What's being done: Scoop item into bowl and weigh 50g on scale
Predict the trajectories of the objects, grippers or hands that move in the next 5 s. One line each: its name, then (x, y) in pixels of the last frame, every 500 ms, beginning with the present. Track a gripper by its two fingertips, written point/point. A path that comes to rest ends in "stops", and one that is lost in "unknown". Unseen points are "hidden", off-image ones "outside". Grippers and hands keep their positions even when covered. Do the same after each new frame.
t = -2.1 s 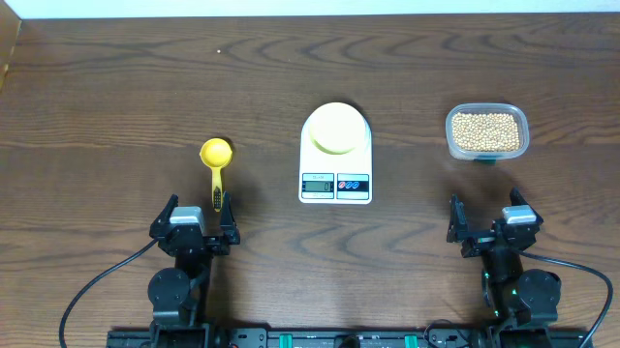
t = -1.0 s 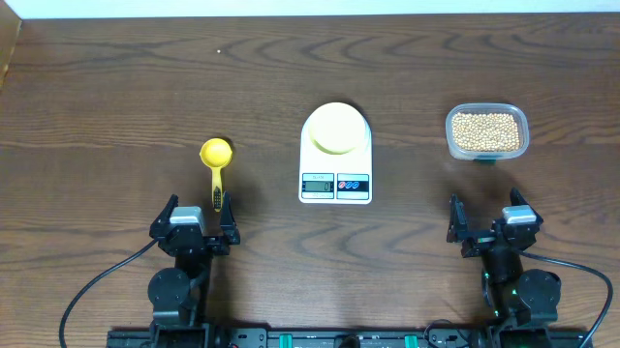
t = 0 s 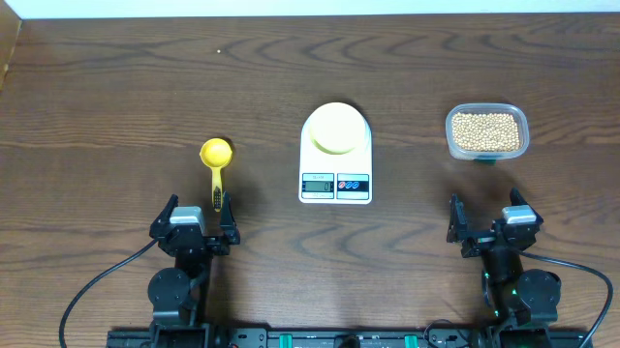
robot's left gripper: (179, 197)/(226, 196) (179, 197)/(226, 196) (179, 197)/(226, 196) (171, 197)/(221, 196) (150, 147)/(206, 148) (156, 134)/(206, 133) (170, 143)/(216, 142) (174, 139)/(217, 138) (166, 140)/(208, 138) (171, 147)/(212, 144) (173, 147)/(213, 144)

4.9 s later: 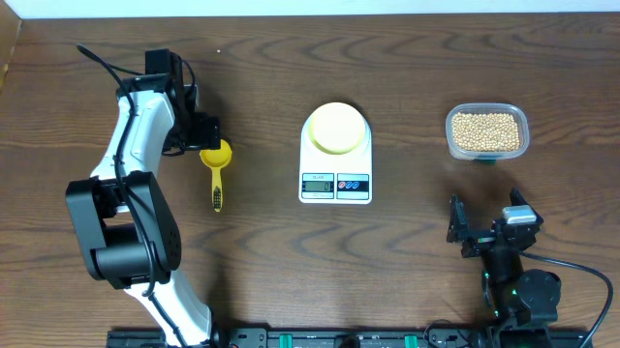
yellow measuring scoop: (216, 167) (216, 167) (216, 167) (216, 167) (216, 167) (216, 167) (216, 167) (214, 168) (212, 164) (201, 153) (188, 173)
robot's left gripper: (172, 147)/(213, 144) (179, 157)/(218, 155) (179, 154)/(218, 151) (180, 153)/(219, 150) (182, 155)/(221, 152) (184, 160)/(222, 157) (189, 159)/(218, 157) (202, 158)/(206, 158) (203, 158)/(205, 158) (180, 127)/(182, 127) (164, 181)/(165, 179)

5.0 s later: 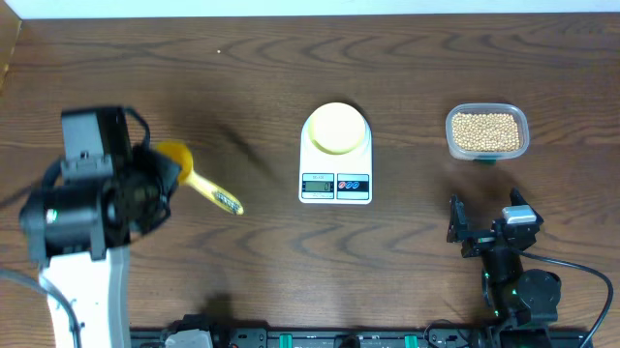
yellow measuring scoop: (188, 173) (190, 206) (194, 188) (191, 173) (199, 154) (224, 138) (250, 122) (276, 121) (285, 121) stops
robot's left gripper: (164, 181)/(165, 179) (170, 225)/(171, 223) (177, 205)/(177, 203) (177, 187)/(177, 186) (184, 178)/(184, 176) (194, 168)/(194, 166) (234, 139)/(234, 137) (265, 137)/(265, 135) stops
robot's right gripper: (454, 196)/(508, 191) (454, 196)/(508, 191) (454, 196)/(508, 190) (454, 191)/(506, 180) (425, 130)/(460, 106) (369, 109)/(369, 94) (309, 118)/(315, 116) (305, 113)/(311, 116) (301, 116)/(307, 119) (294, 119)/(300, 120) (296, 112)/(300, 113)

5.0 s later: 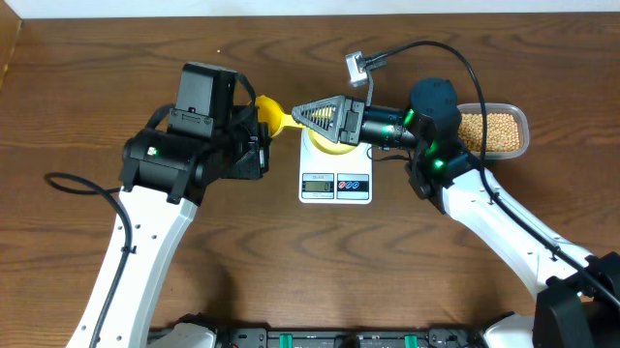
yellow measuring scoop: (284, 120) (284, 119) (284, 119) (283, 120) (312, 101) (347, 93) (392, 98) (454, 98) (458, 100) stops
robot's left gripper: (269, 137)/(269, 135) (268, 137)/(268, 135) (268, 137)/(268, 135) (270, 162)/(266, 110) (262, 162)/(263, 109) (223, 175)/(255, 136) (211, 164)/(260, 148) (209, 159)/(261, 152) stops
robot's right gripper: (296, 112)/(300, 113) (292, 116)/(295, 116) (293, 117)/(293, 117) (294, 118)/(294, 118) (321, 100)/(321, 100) (361, 87)/(361, 87) (399, 97)/(399, 97) (457, 91)/(457, 91) (460, 95)/(460, 95) stops

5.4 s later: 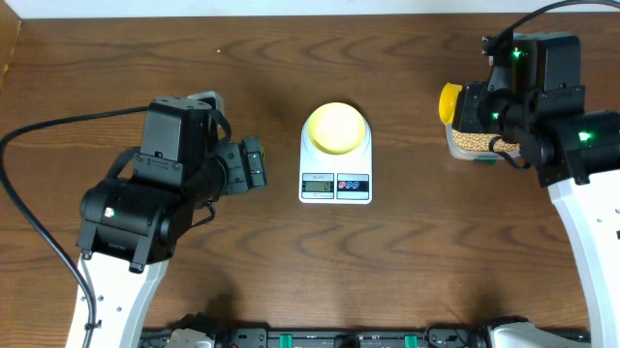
robot's left gripper: (209, 159)/(261, 152) (211, 163)/(262, 156) (247, 175)/(296, 176) (275, 181)/(321, 183) (294, 183)/(339, 183) (298, 182)/(342, 181) stops

